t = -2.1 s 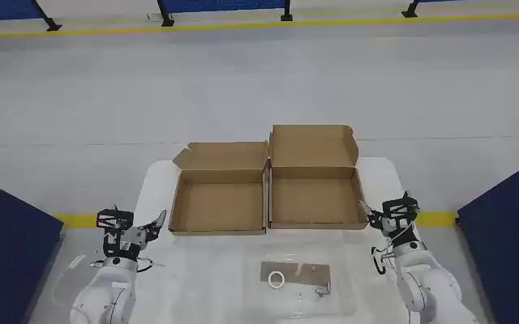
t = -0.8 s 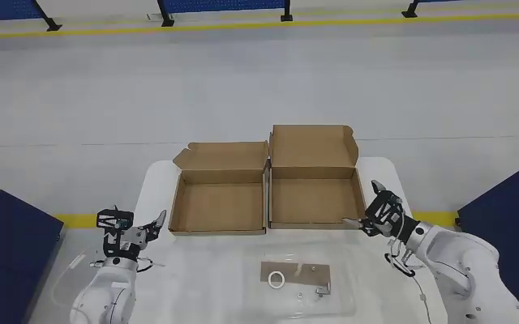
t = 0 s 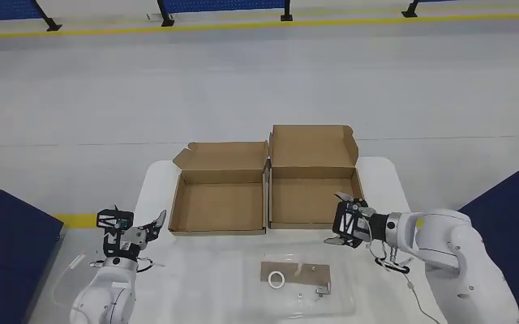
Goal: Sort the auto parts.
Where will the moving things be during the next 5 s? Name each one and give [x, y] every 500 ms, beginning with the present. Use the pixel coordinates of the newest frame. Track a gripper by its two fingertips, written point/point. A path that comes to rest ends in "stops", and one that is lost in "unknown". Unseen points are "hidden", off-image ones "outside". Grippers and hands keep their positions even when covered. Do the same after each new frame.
right gripper: [324, 241]/[335, 194] [313, 265]/[308, 218] [315, 273]/[302, 225] [318, 288]/[296, 239] [319, 301]/[295, 252] [321, 312]/[297, 262] [320, 315]/[301, 264] [319, 313]/[308, 262] [319, 312]/[309, 261] [319, 307]/[310, 260] [316, 302]/[310, 258]

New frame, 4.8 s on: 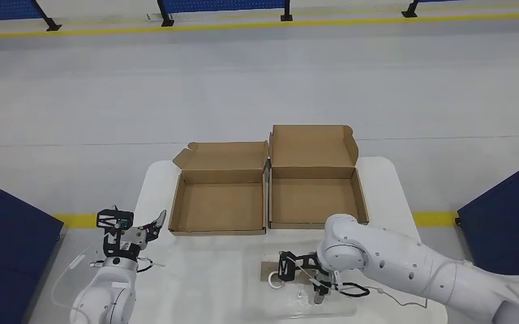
right gripper: [317, 303]/[311, 258] [314, 300]/[309, 258] [311, 293]/[310, 260] [313, 280]/[311, 265] [313, 273]/[311, 267] [310, 270]/[309, 266] [307, 269]/[306, 264] [304, 267]/[302, 263] [299, 264]/[298, 260] [295, 261]/[294, 257] [300, 256]/[299, 252]

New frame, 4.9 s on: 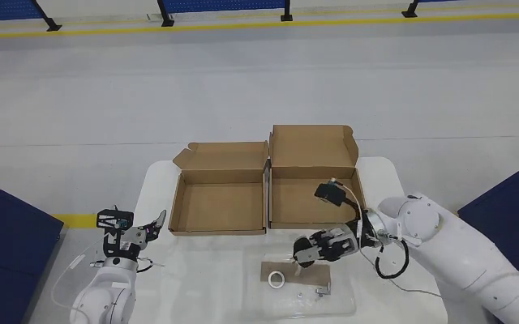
small silver bolt: [291, 259] [318, 241] [344, 225] [356, 218] [343, 220] [321, 219] [310, 222] [326, 227] [347, 224] [352, 216] [357, 209]
right gripper: [294, 260]/[294, 256] [321, 242]/[320, 238] [347, 226]/[344, 221] [358, 220]/[354, 214] [345, 222]/[341, 216] [325, 222]/[320, 215] [314, 224]/[310, 218] [330, 229]/[325, 222] [351, 226]/[345, 220] [356, 219]/[349, 212] [361, 212]/[354, 205]

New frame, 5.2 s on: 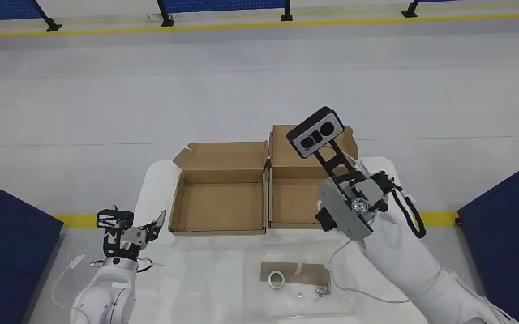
small silver bolt: [359, 206] [326, 227] [293, 248] [293, 232] [302, 207] [311, 182] [310, 173] [311, 176] hidden hidden hidden
right gripper: [362, 209]/[356, 202] [330, 229]/[325, 223] [297, 249]/[294, 244] [297, 233]/[295, 228] [305, 208]/[304, 203] [314, 182]/[313, 178] [312, 174]/[313, 170] [313, 177]/[314, 173] [320, 179]/[321, 175] [328, 181]/[329, 177] [333, 182]/[335, 178]

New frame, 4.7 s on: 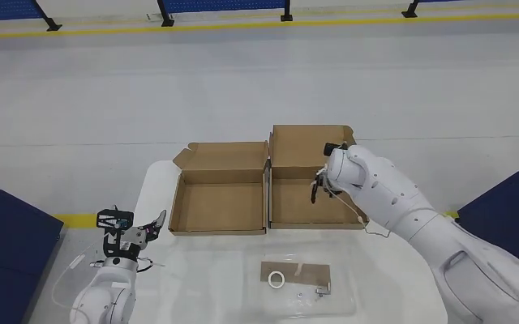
right gripper: [331, 181]/[332, 177] [335, 183]/[337, 178] [340, 184]/[341, 180] [344, 185]/[345, 181] [347, 186]/[350, 181] [342, 188]/[355, 178] [332, 183]/[354, 171] [315, 174]/[343, 163] [298, 178]/[326, 163] [292, 199]/[317, 174] [287, 220]/[307, 187]

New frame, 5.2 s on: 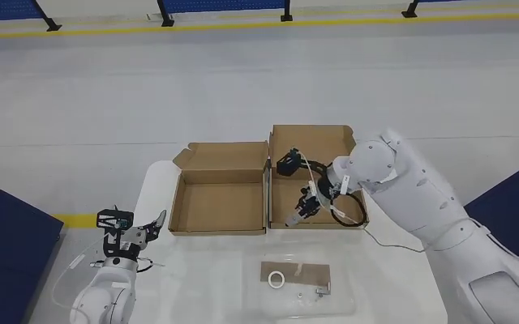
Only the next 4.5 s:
right gripper: [286, 225]/[305, 190] [293, 262]/[299, 219] [302, 281]/[298, 232] [311, 301]/[297, 246] [314, 311]/[301, 258] [316, 312]/[305, 261] [320, 313]/[309, 264] [321, 314]/[312, 265] stops

